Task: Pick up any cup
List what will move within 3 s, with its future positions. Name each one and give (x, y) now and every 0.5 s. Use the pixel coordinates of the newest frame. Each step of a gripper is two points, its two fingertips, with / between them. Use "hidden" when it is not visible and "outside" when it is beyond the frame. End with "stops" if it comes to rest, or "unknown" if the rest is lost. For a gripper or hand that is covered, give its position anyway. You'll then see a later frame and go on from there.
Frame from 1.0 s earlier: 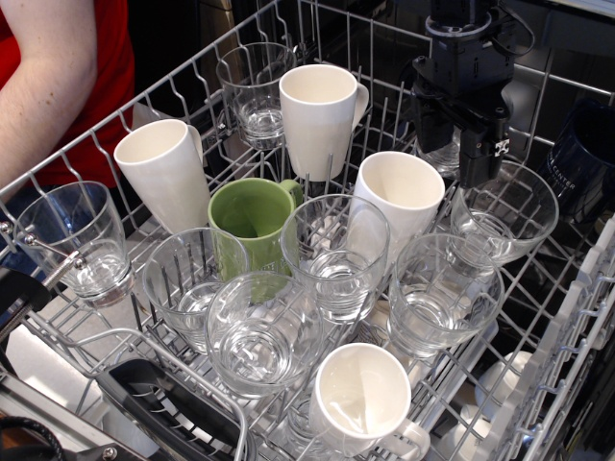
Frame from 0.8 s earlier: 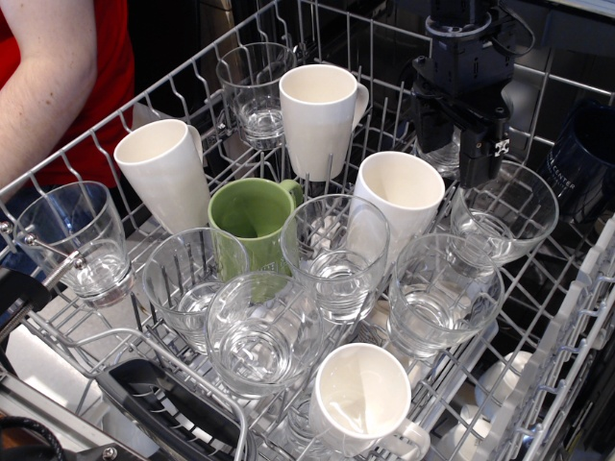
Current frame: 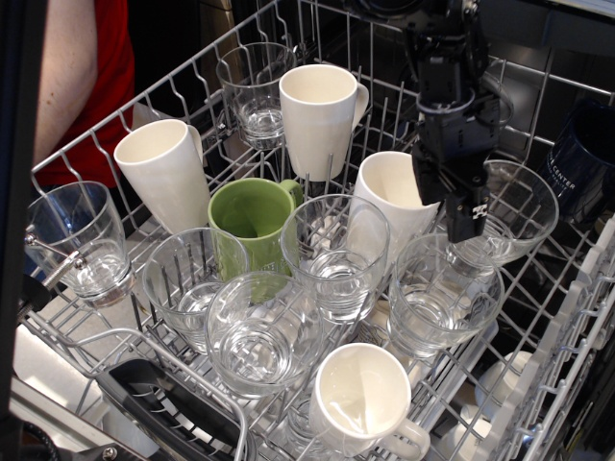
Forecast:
clear glass tumbler: (443, 295) (443, 295) (443, 295) (444, 294) (446, 292) (444, 280) (443, 269)
black robot gripper: (463, 239)/(430, 202) (460, 257)/(431, 221) (465, 273)/(441, 241) (463, 272)/(450, 251) (452, 263)/(449, 253) (444, 245)/(441, 235) (436, 228)/(433, 217)

